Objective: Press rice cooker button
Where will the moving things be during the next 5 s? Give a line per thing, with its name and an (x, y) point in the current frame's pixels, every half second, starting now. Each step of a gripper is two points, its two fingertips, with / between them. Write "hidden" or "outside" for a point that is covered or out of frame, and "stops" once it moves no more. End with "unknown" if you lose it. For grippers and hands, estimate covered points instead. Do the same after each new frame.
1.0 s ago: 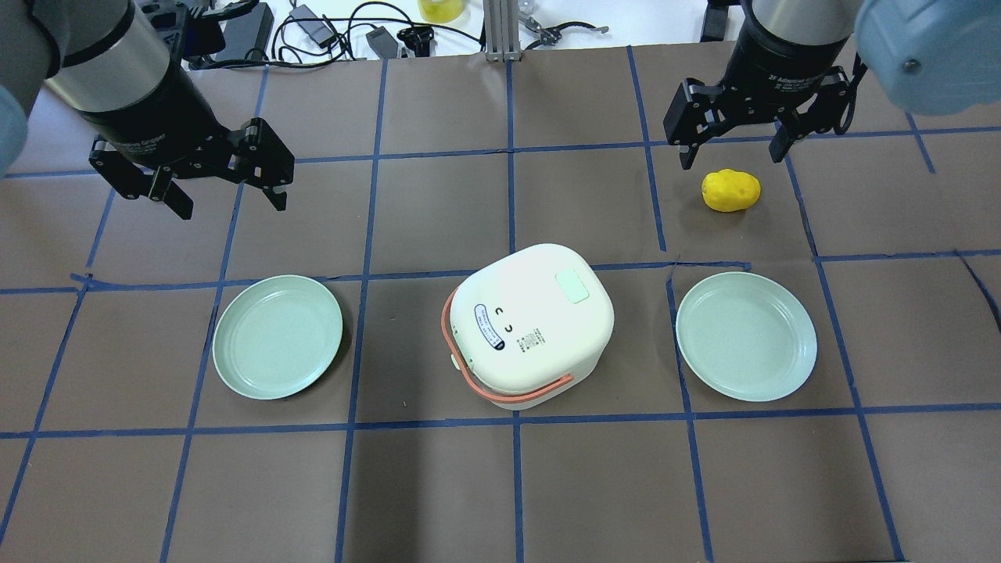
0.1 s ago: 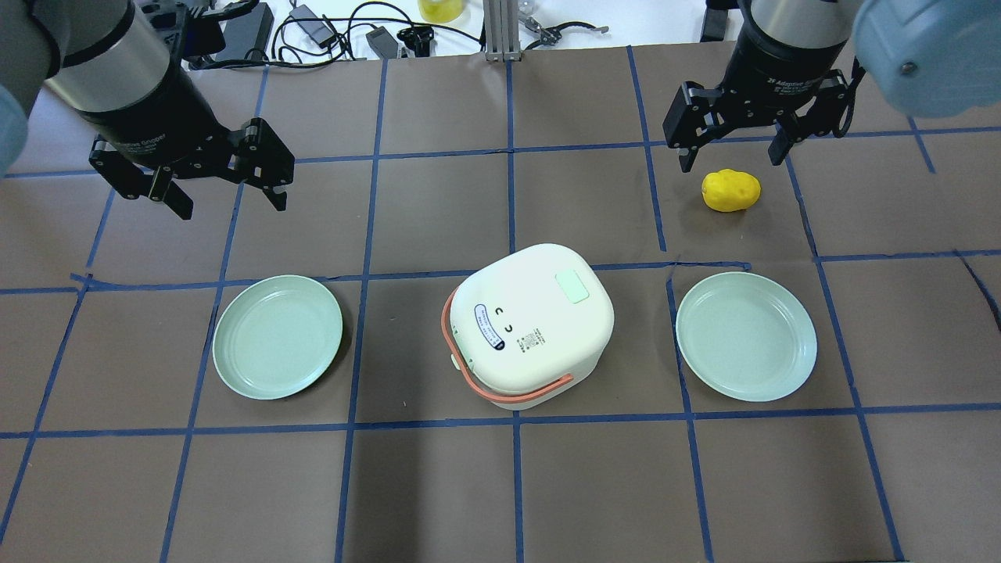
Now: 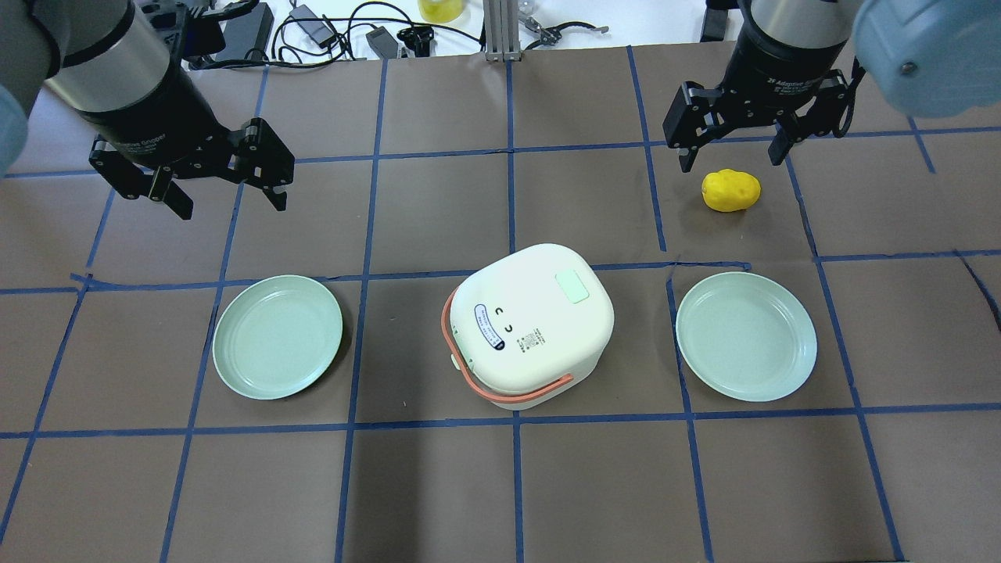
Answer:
robot's right gripper: (688, 164)/(771, 157) (688, 165)/(771, 158) (686, 164)/(769, 159) (666, 165)/(749, 163) (620, 186)/(698, 187) (598, 219)/(632, 221) (586, 249)/(595, 249) (574, 263)/(578, 263) (569, 280)/(573, 280) (571, 287)/(574, 287) (570, 288)/(574, 288)

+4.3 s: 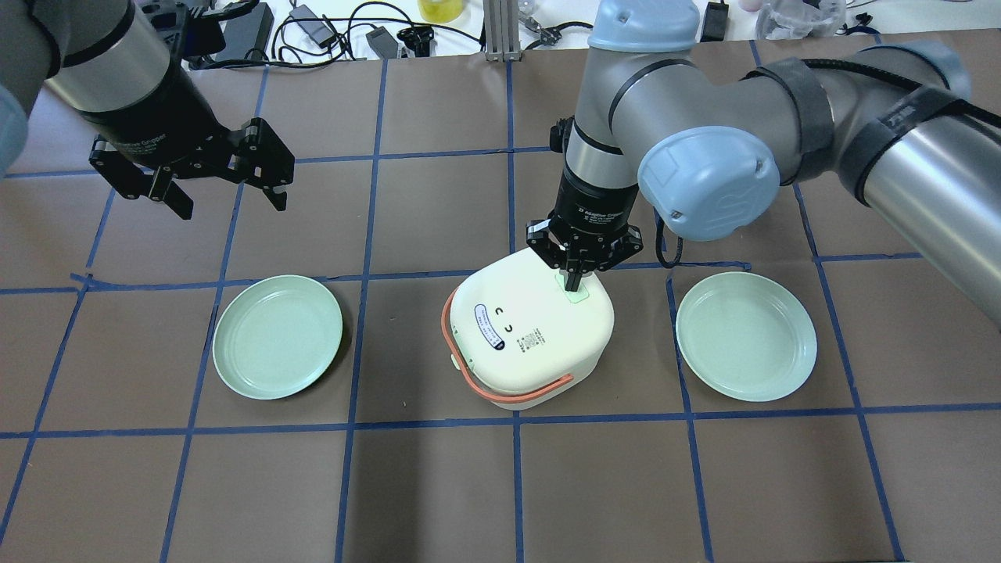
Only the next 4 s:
white rice cooker lid: (532, 317) (531, 315) (531, 312) (509, 307) (468, 311) stops
robot's right gripper: (570, 284)/(573, 284) (571, 290)/(574, 290) (568, 270)/(573, 271) (555, 196)/(594, 204) (595, 144)/(675, 158) (664, 142)/(747, 143) (696, 138)/(781, 138) stops

